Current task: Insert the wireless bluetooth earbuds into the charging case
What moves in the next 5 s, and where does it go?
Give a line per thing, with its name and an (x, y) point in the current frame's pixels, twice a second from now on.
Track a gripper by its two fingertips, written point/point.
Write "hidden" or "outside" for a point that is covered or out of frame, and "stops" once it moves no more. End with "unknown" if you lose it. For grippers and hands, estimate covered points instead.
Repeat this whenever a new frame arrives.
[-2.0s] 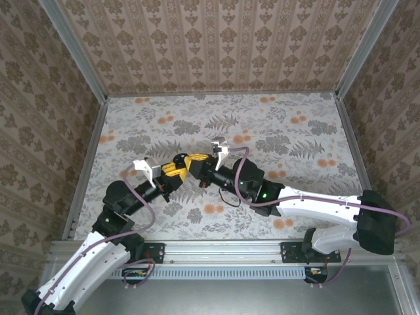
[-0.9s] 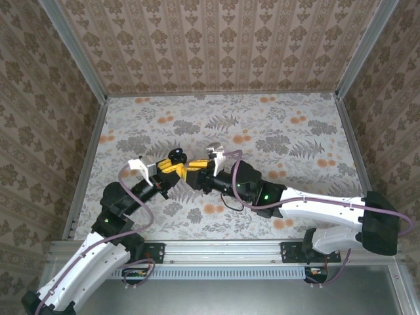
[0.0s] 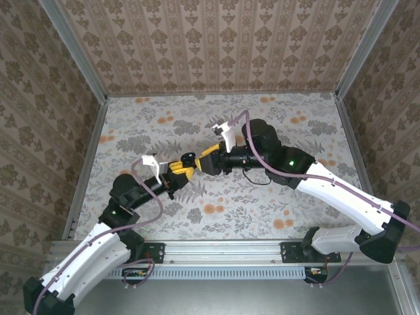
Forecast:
black earbud charging case: (189, 160) (192, 159) (194, 160) (194, 160) (196, 161) (196, 161) stops
robot's left gripper: (190, 165)/(192, 168) (193, 165)/(195, 168) (195, 166)/(196, 168) (195, 165)/(196, 168) (197, 166)/(198, 169) (197, 167)/(199, 169) stops
robot's right gripper: (196, 162)/(203, 155) (196, 168)/(203, 161) (196, 167)/(203, 160) (196, 166)/(203, 160) (197, 165)/(204, 158) (198, 164)/(203, 159) (200, 162)/(202, 160) (203, 157)/(205, 155) (198, 157)/(199, 155) (200, 159)/(201, 157) (199, 161)/(201, 160)

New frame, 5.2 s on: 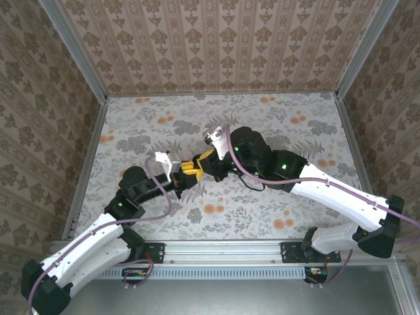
robot's right gripper: (199, 161)/(201, 159) (201, 163)/(202, 161) (201, 167)/(202, 165) (201, 165)/(202, 164) (201, 162)/(202, 161) (201, 162)/(203, 161) (204, 164)/(205, 163) (207, 165)/(208, 164) (205, 159)/(207, 158) (203, 163)/(205, 162) (204, 164)/(206, 163)

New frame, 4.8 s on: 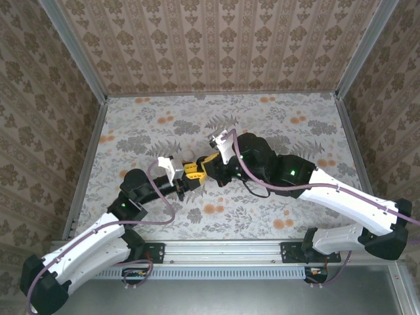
robot's right gripper: (204, 164)/(205, 163) (206, 166)/(207, 165) (204, 170)/(206, 168) (200, 168)/(211, 160) (216, 159)/(220, 157) (216, 167)/(219, 166) (210, 168)/(212, 167) (207, 169)/(209, 168) (205, 170)/(207, 169) (206, 170)/(209, 168) (206, 166)/(208, 165)

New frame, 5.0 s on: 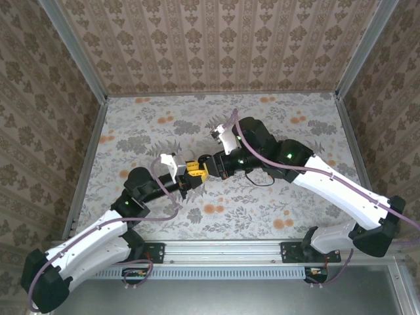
robot's right gripper: (205, 167)/(207, 165) (205, 165)/(209, 163) (203, 167)/(210, 163) (199, 168)/(206, 163) (203, 167)/(207, 164) (205, 162)/(207, 161) (207, 156)/(209, 155) (208, 161)/(210, 160) (208, 163)/(210, 162) (207, 165)/(213, 162) (211, 159)/(222, 155)

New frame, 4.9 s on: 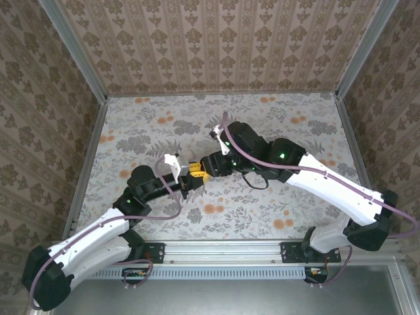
black earbud charging case: (207, 164) (207, 163) (207, 164) (208, 164) (209, 162) (209, 159) (209, 157) (208, 154) stops
robot's left gripper: (207, 169)/(209, 172) (207, 169)/(208, 172) (207, 169)/(208, 172) (207, 169)/(208, 172) (207, 168)/(209, 171) (210, 163)/(211, 166) (207, 160)/(209, 163) (207, 158)/(210, 161) stops
robot's right gripper: (207, 163)/(218, 159) (208, 162)/(217, 158) (206, 164)/(213, 161) (208, 163)/(211, 162) (210, 160)/(213, 159) (214, 153)/(217, 152) (212, 150)/(214, 150) stops

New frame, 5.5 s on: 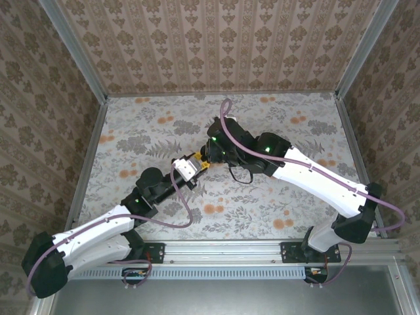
black earbud charging case: (207, 153) (205, 156) (204, 156) (202, 155) (200, 154) (199, 153) (198, 152) (177, 147) (148, 158) (137, 162) (138, 162)
robot's left gripper: (205, 156)/(208, 159) (203, 158)/(206, 161) (203, 158)/(205, 161) (202, 159)/(204, 162) (199, 157)/(202, 160) (199, 156)/(201, 159) (197, 155)/(200, 158) (178, 152)/(180, 154) (148, 162)/(151, 164) (138, 168)/(142, 169) (139, 168)/(143, 169)
robot's right gripper: (211, 148)/(213, 148) (208, 150)/(210, 151) (207, 151)/(209, 151) (205, 152)/(209, 152) (200, 152)/(206, 152) (199, 150)/(209, 150) (206, 150)/(215, 149) (219, 149)/(228, 148) (173, 175)/(181, 173) (154, 182)/(162, 179) (156, 182)/(163, 179)

